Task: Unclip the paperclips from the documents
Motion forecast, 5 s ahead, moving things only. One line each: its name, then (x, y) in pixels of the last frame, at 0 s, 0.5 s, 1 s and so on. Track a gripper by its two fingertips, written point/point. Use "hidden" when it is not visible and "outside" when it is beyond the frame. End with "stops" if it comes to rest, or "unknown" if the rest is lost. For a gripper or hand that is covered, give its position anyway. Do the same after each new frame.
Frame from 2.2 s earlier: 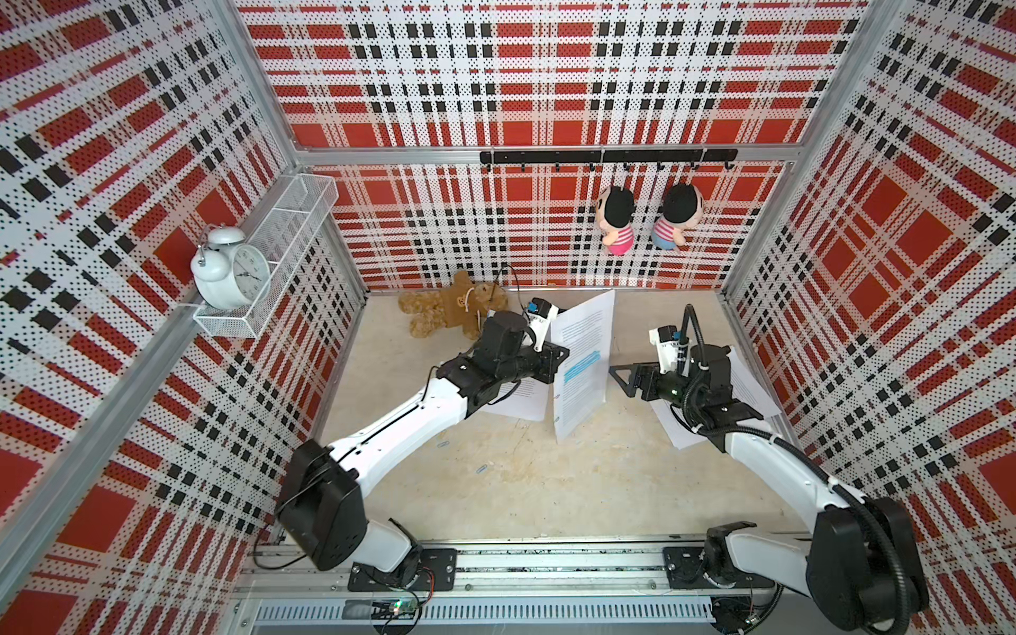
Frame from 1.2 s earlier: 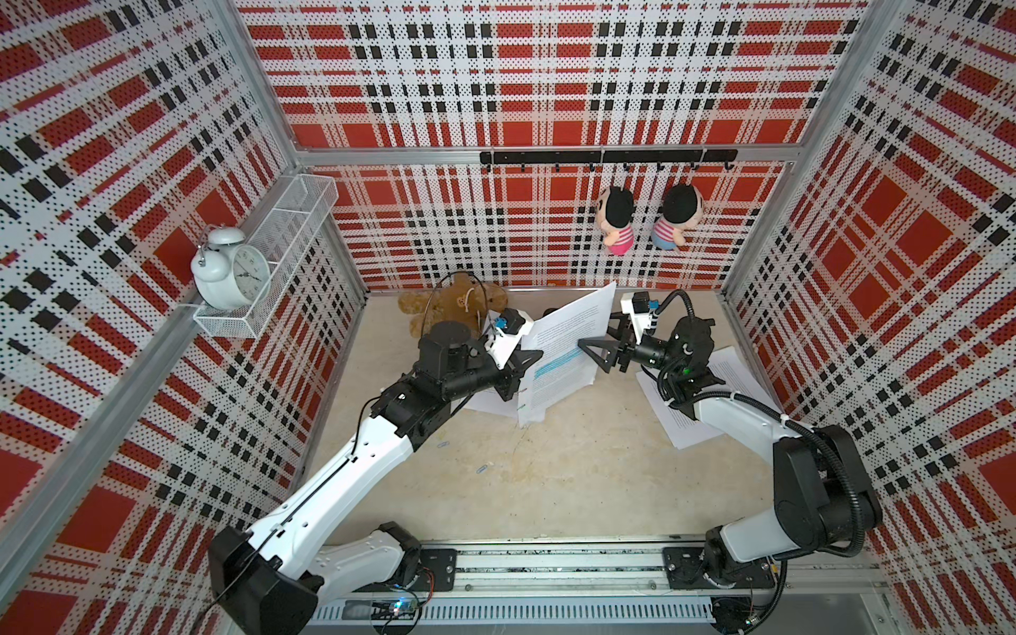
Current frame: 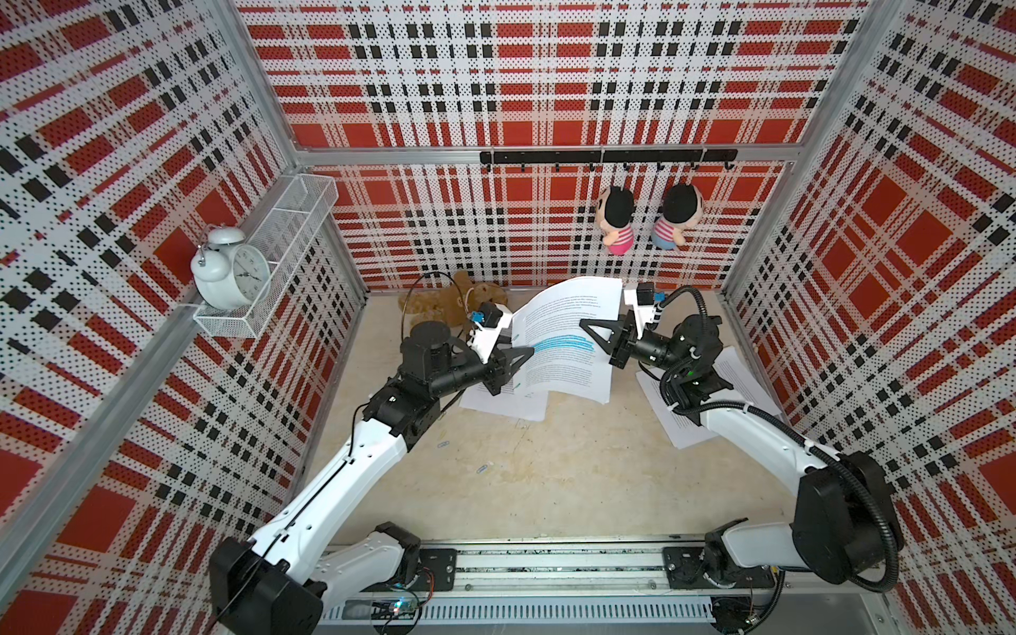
document with blue highlight: (565, 340) (563, 340) (562, 341) (564, 343) (565, 348) (570, 357) (576, 362) (581, 364) (582, 363) (596, 353) (632, 332)
small paperclip: (516, 381) (514, 382) (513, 384) (515, 388) (519, 395) (526, 403) (531, 407) (535, 410) (537, 410) (537, 410) hidden
green paperclip: (516, 384) (515, 385) (515, 387) (516, 392) (520, 398) (527, 407) (533, 411) (537, 414) (538, 414) (538, 413) hidden
robot's left gripper: (526, 343)/(534, 352) (521, 343)/(526, 348) (515, 332)/(522, 338) (513, 328)/(518, 332) (512, 329)/(513, 330) (517, 337)/(517, 338) (521, 342)/(521, 343) (526, 348)/(527, 349) (528, 355)/(529, 356) (526, 358)/(527, 358) (513, 353)/(514, 354)
robot's right gripper: (580, 323)/(580, 322) (582, 319)/(582, 318) (581, 324)/(581, 323) (580, 327)/(580, 327) (582, 326)/(583, 325) (594, 335)/(595, 334) (600, 341)/(601, 340) (606, 342)/(606, 341) (604, 341)/(604, 340) (602, 336)/(602, 335) (630, 312)/(630, 311)

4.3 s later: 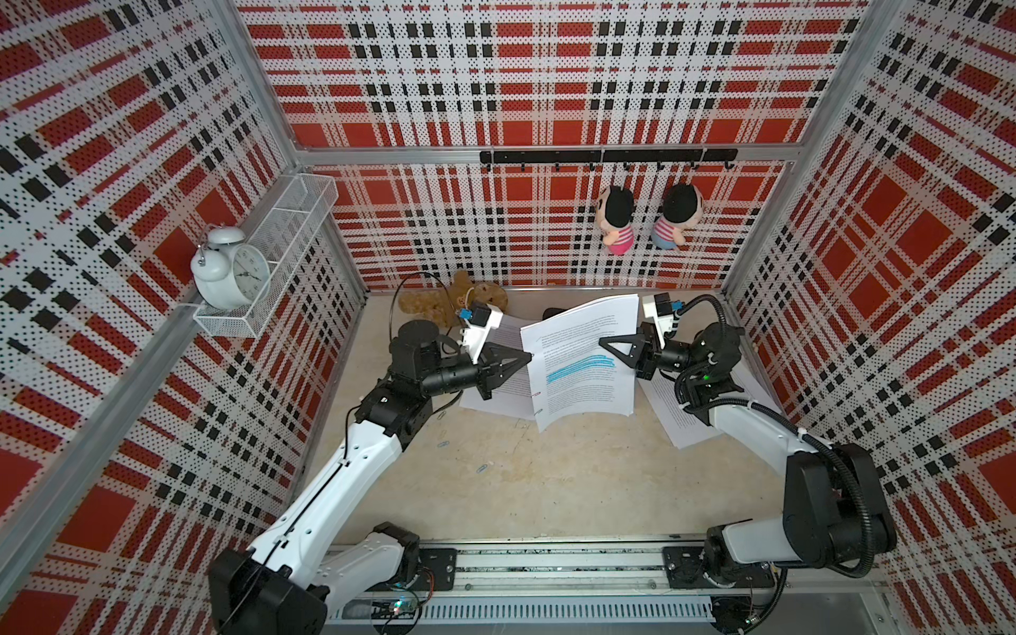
document with blue highlight: (581, 362) (617, 340) (612, 343) (578, 362) (552, 359) (529, 356) (523, 344) (529, 333) (532, 334) (533, 339) (531, 349)
small paperclip: (529, 357) (518, 354) (499, 386) (473, 443) stops
small paperclip: (537, 410) hidden hidden (552, 397) (524, 402) (499, 405) (494, 394) (489, 376) (487, 373) stops
green paperclip: (538, 413) hidden hidden (554, 400) (527, 406) (503, 410) (498, 400) (492, 392) (490, 393) (487, 395) (481, 398)
robot's left gripper: (528, 356)/(528, 357) (516, 355)/(516, 356) (499, 373)/(500, 373) (463, 442)/(475, 435) (471, 394)/(489, 385) (481, 350)/(493, 352) (495, 355)/(495, 356) (493, 357)/(493, 357) (490, 361)/(488, 361) stops
robot's right gripper: (602, 339)/(603, 338) (630, 311)/(631, 311) (620, 316)/(621, 316) (583, 339)/(584, 339) (553, 352)/(555, 352) (532, 332)/(532, 332) (525, 317)/(525, 317) (541, 305)/(541, 305) (546, 303)/(547, 303) (549, 305)/(549, 305) (558, 323)/(559, 323)

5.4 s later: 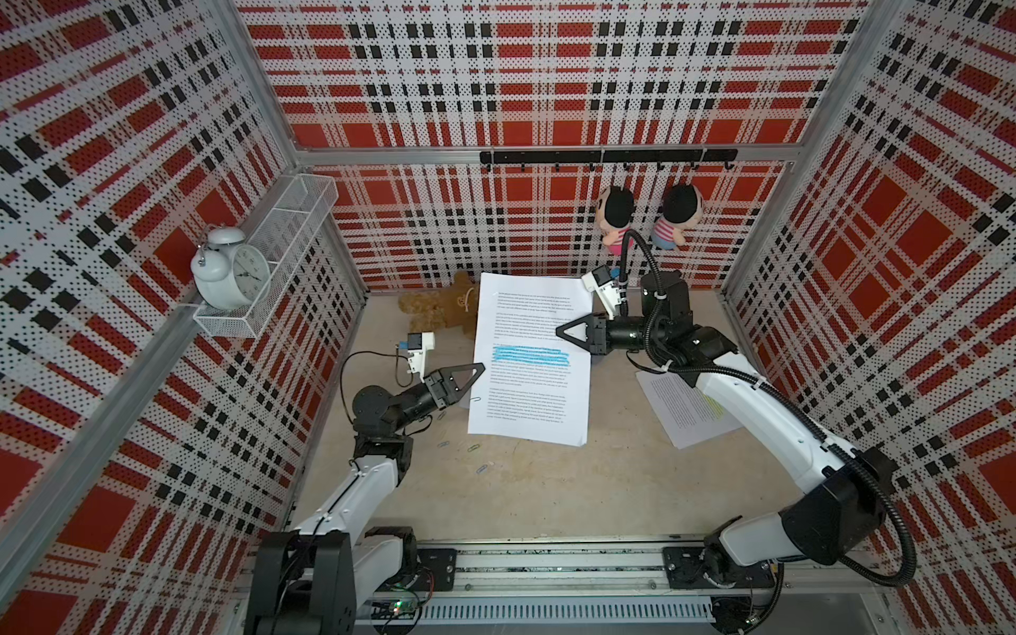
document with blue highlight: (530, 359) (532, 363) (533, 359) (557, 342) (587, 332) (579, 343) (557, 358) (525, 369) (507, 366) (515, 361) (518, 360)
small paperclip: (479, 370) (481, 369) (482, 363) (467, 361) (458, 372) (465, 409) (472, 437) stops
green paperclip: (476, 400) (475, 399) (475, 393) (500, 368) (543, 345) (543, 353) (527, 372) (490, 389) (470, 382) (478, 374) (480, 379)
robot's left gripper: (481, 367)/(481, 367) (482, 367)/(482, 367) (482, 361)/(483, 361) (481, 363)/(481, 363) (454, 363)/(455, 363) (466, 428)/(467, 428) (458, 433)/(471, 424) (452, 344)/(468, 339) (470, 319)/(485, 324) (466, 322)/(481, 329) (475, 325)/(486, 338)
robot's right gripper: (560, 329)/(561, 329) (565, 337)/(566, 337) (570, 338)/(570, 338) (571, 344)/(572, 343) (611, 318)/(612, 318) (589, 332)/(590, 332) (567, 347)/(567, 347) (524, 350)/(525, 350) (518, 356)/(518, 355) (531, 358)/(531, 356) (533, 363)/(533, 362)

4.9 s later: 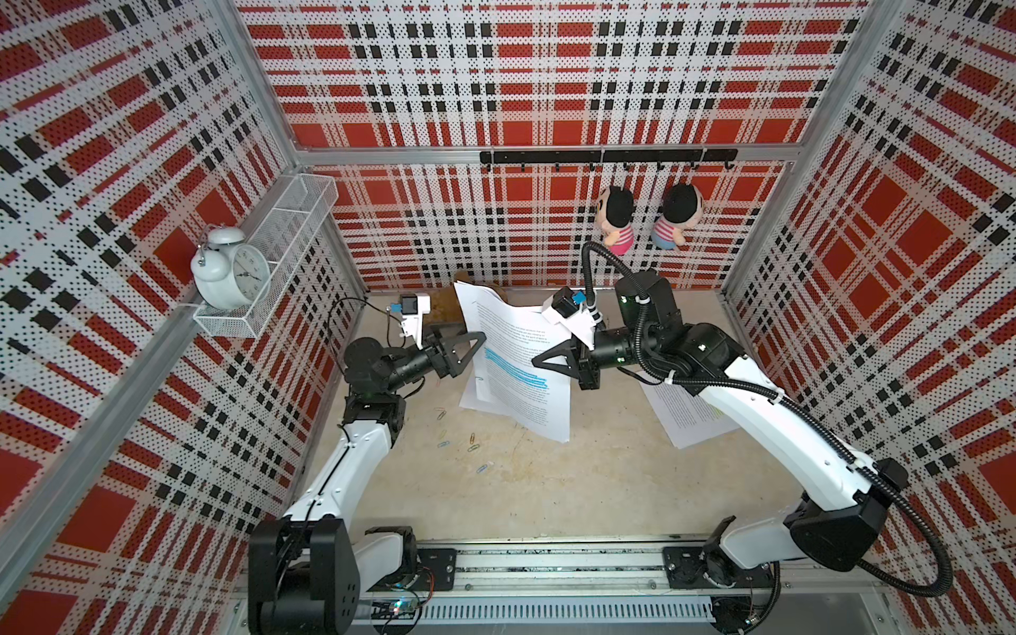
document with blue highlight: (518, 362) (519, 356) (521, 348) (516, 328) (515, 313) (518, 307) (520, 290) (521, 281) (523, 277) (526, 277) (531, 280)
green paperclip: (479, 376) (481, 387) (483, 395) (484, 387) (486, 381) (489, 371) (484, 354) (484, 345) stops
robot's left gripper: (470, 324)/(484, 336) (486, 339)/(486, 340) (484, 341)/(484, 341) (488, 333)/(488, 333) (477, 322)/(477, 323) (481, 324)/(479, 327) (496, 330)/(492, 335) (498, 333)/(495, 336) (492, 334)/(492, 335) stops
robot's right gripper: (533, 363)/(533, 362) (540, 354)/(540, 353) (551, 343)/(552, 338) (546, 334)/(551, 318) (556, 320)/(557, 310) (557, 313)/(557, 312) (562, 297)/(562, 296) (563, 292)/(563, 291) (566, 288)/(566, 287) stops

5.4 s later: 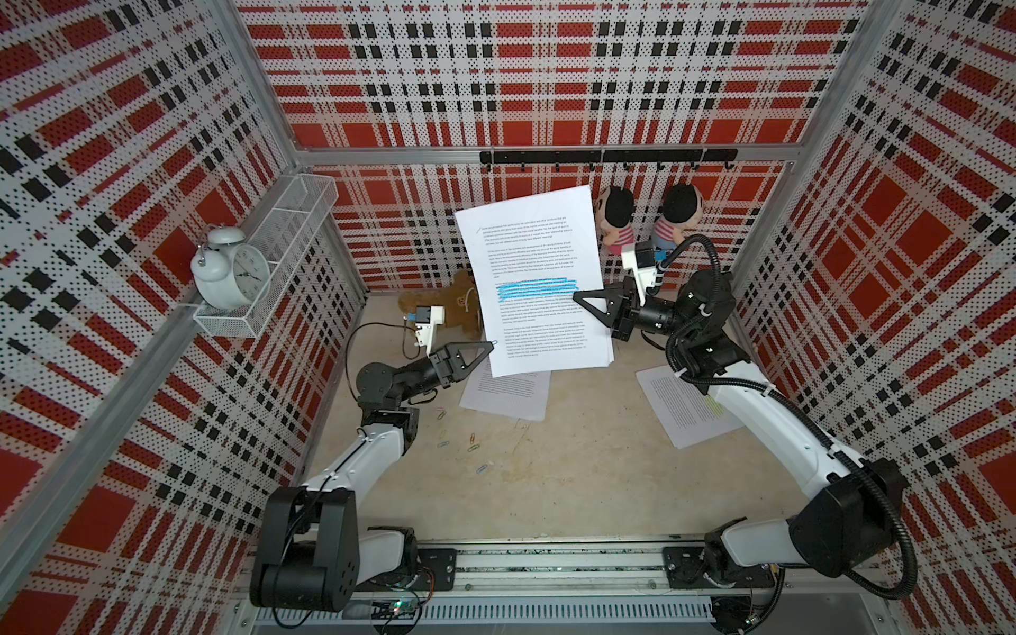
document with blue highlight: (535, 283) (540, 288) (544, 292) (546, 293) (566, 273) (571, 279) (560, 328) (552, 374) (560, 397) (571, 413) (576, 419)
green paperclip: (492, 346) (493, 347) (494, 349) (494, 349) (486, 347) (487, 373) (479, 416) (470, 450) stops
robot's left gripper: (491, 346)/(491, 346) (491, 348)/(491, 348) (492, 350)/(492, 351) (492, 351)/(492, 351) (481, 345)/(481, 345) (490, 363)/(491, 362) (468, 444)/(472, 442) (448, 450)/(469, 438) (426, 422)/(460, 402) (404, 388)/(441, 371) (389, 397)/(427, 385)
robot's right gripper: (576, 294)/(576, 293) (580, 300)/(580, 299) (586, 304)/(586, 303) (587, 306)/(587, 305) (610, 285)/(611, 283) (605, 298)/(606, 297) (583, 351)/(584, 350) (547, 382)/(548, 381) (575, 402)/(576, 402) (608, 387)/(647, 393) (662, 379)/(702, 385)

